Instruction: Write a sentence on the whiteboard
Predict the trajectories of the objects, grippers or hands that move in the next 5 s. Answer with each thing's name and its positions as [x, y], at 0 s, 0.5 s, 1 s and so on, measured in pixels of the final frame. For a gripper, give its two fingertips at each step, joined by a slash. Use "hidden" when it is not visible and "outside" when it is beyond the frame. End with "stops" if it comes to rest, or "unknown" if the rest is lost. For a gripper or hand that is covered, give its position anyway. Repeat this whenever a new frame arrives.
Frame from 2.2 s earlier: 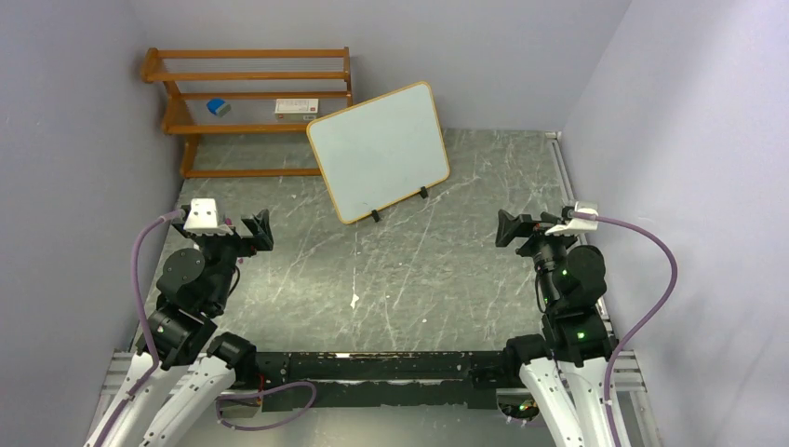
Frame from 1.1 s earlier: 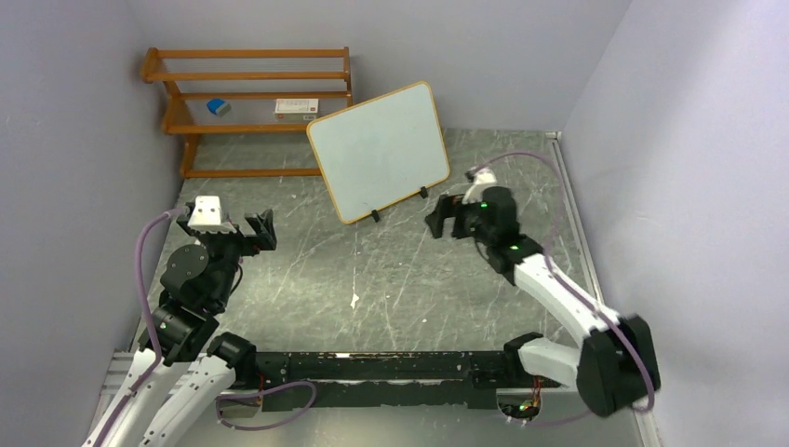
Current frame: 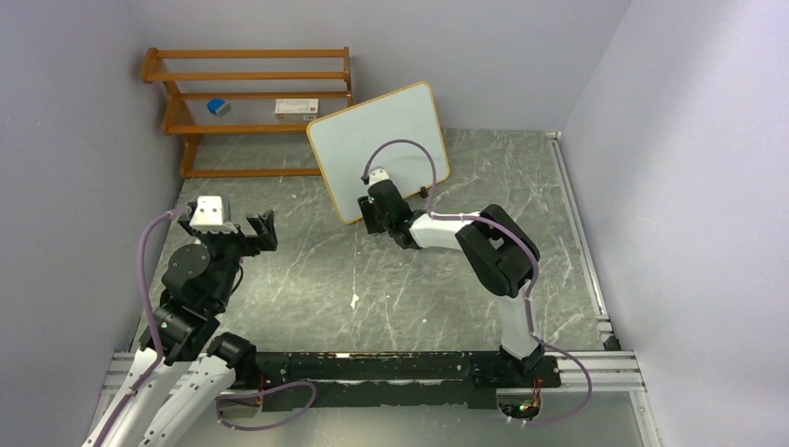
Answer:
yellow-framed whiteboard: [380, 152] [380, 162] [376, 197] [379, 215] stops
white marker: [235, 245] [235, 245] [235, 245] [235, 245] [235, 245] hidden [235, 245] [235, 245] [238, 245] [244, 231] [241, 183]
pink marker cap: [228, 223] [228, 223] [228, 223] [228, 223] [228, 223] hidden hidden hidden hidden hidden [220, 155]
robot's left gripper: [228, 209]/[270, 209] [229, 210]/[271, 210] [223, 212]/[265, 211] [219, 214]/[261, 211] [222, 214]/[264, 210] [226, 222]/[264, 212] [219, 228]/[251, 216] [227, 237]/[243, 230] [234, 234]/[237, 233] [238, 222]/[239, 222] [230, 169]/[231, 168]
robot's right gripper: [367, 220]/[379, 214] [371, 226]/[375, 225] [369, 265]/[372, 263] [372, 284]/[376, 283] [363, 283]/[387, 273] [385, 241]/[422, 231] [409, 233]/[446, 225] [413, 233]/[450, 225] [412, 234]/[449, 226] [404, 239]/[440, 225] [387, 235]/[420, 215]

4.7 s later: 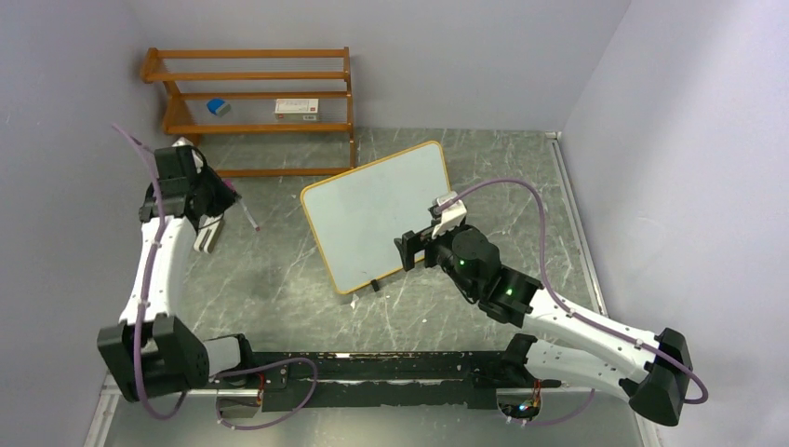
white marker: [247, 211] [265, 180] [326, 184] [362, 183] [367, 183] [369, 183] [383, 180] [401, 185] [404, 199] [399, 210] [395, 222]
pink marker cap: [231, 186] [243, 152] [305, 155] [341, 154] [346, 156] [348, 157] [359, 158] [373, 172] [376, 185] hidden hidden
robot's left gripper: [237, 197]/[238, 196] [248, 159]/[249, 158] [318, 170]/[318, 169] [351, 164]/[352, 163] [356, 168]/[357, 167] [359, 168]/[359, 167] [350, 182]/[362, 167] [298, 166]/[335, 178] [332, 179]/[355, 215] [366, 196]/[373, 225] [373, 224]/[373, 227]
robot's right gripper: [396, 238]/[431, 221] [379, 233]/[409, 209] [360, 222]/[389, 195] [351, 199]/[378, 179] [356, 184]/[375, 173] [365, 178]/[367, 176] [375, 180]/[377, 179] [401, 185]/[402, 184] [398, 202]/[399, 201] [392, 215]/[393, 213] [391, 221]/[391, 219]

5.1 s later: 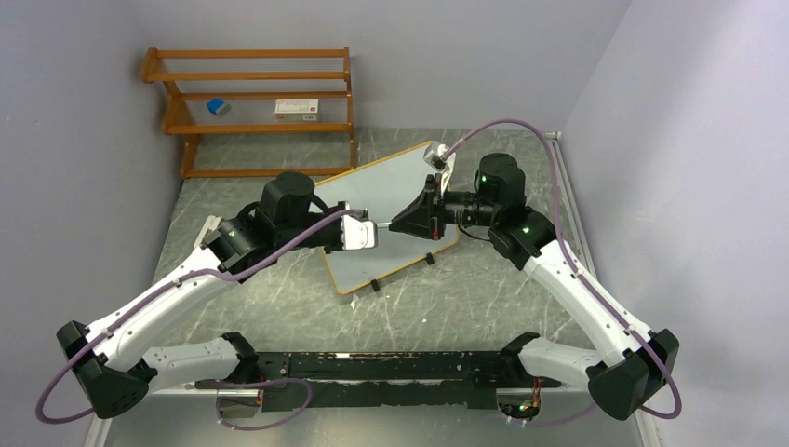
white marker: [393, 225] [391, 226] [388, 227] [387, 227] [387, 227] [387, 227] [395, 227] [414, 222] [434, 216] [456, 206] [461, 204]
robot's left gripper: [373, 226]/[373, 229] [370, 226]/[370, 229] [370, 226]/[370, 229] [371, 227]/[371, 230] [371, 227]/[371, 230] [370, 226]/[370, 229] [373, 222]/[374, 225] [351, 208]/[352, 211] [367, 237]/[367, 240] [401, 303]/[402, 306] [406, 316]/[406, 318]
robot's right gripper: [391, 223]/[391, 222] [389, 232]/[392, 224] [387, 233]/[390, 223] [386, 231]/[388, 224] [387, 228]/[388, 225] [388, 228]/[389, 226] [394, 227]/[395, 225] [411, 233]/[412, 231] [438, 216]/[440, 213] [461, 208]/[464, 206] [464, 207]/[467, 206]

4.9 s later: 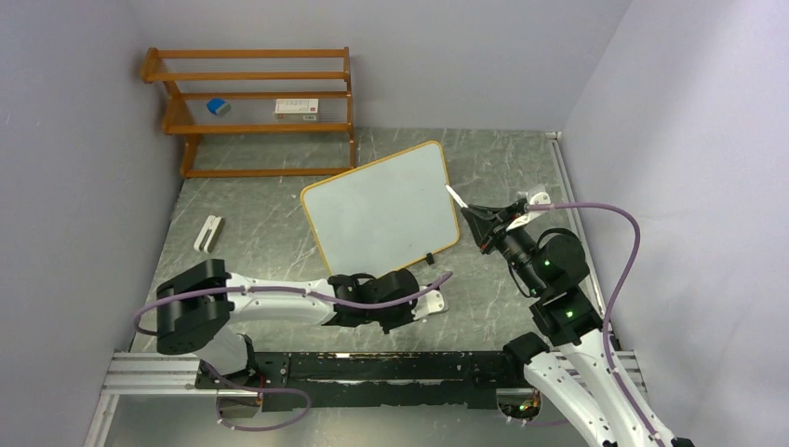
white marker: [461, 204] [460, 206] [459, 206] [454, 205] [450, 201] [437, 202] [401, 221] [376, 219] [361, 221] hidden hidden
robot's left gripper: [407, 314]/[407, 316] [400, 314]/[402, 319] [394, 302]/[402, 323] [384, 242]/[405, 271] [333, 174]/[366, 199] [270, 164]/[303, 172] [282, 178]/[304, 183] [305, 182]/[315, 189] [315, 193]/[316, 195] stops
robot's right gripper: [465, 206]/[467, 205] [463, 209]/[466, 208] [461, 209]/[464, 208] [456, 208]/[459, 206] [452, 203]/[455, 201] [443, 202]/[446, 200] [403, 225]/[405, 223] [377, 222]/[379, 219] [352, 224]/[355, 221] [337, 222]/[340, 220] [335, 224]/[338, 222]

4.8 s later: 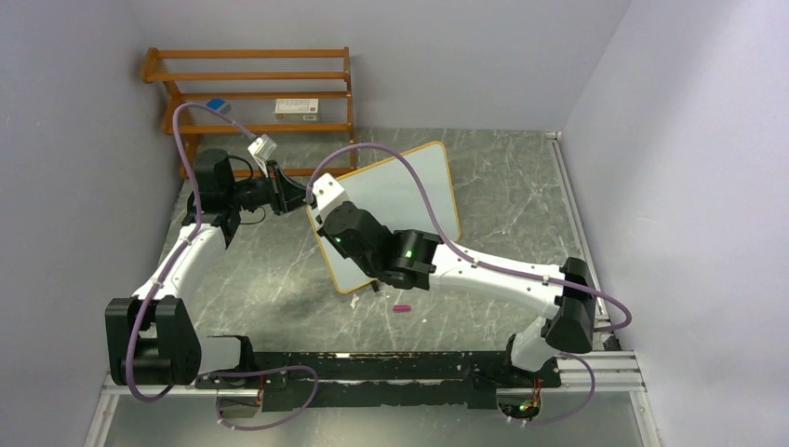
robot's right gripper: [335, 225]/[338, 222] [333, 221]/[336, 219] [331, 222]/[333, 220] [329, 221]/[332, 218] [333, 226]/[335, 224] [335, 236]/[337, 234] [335, 243]/[338, 241] [330, 227]/[333, 225] [331, 220]/[334, 218] stops

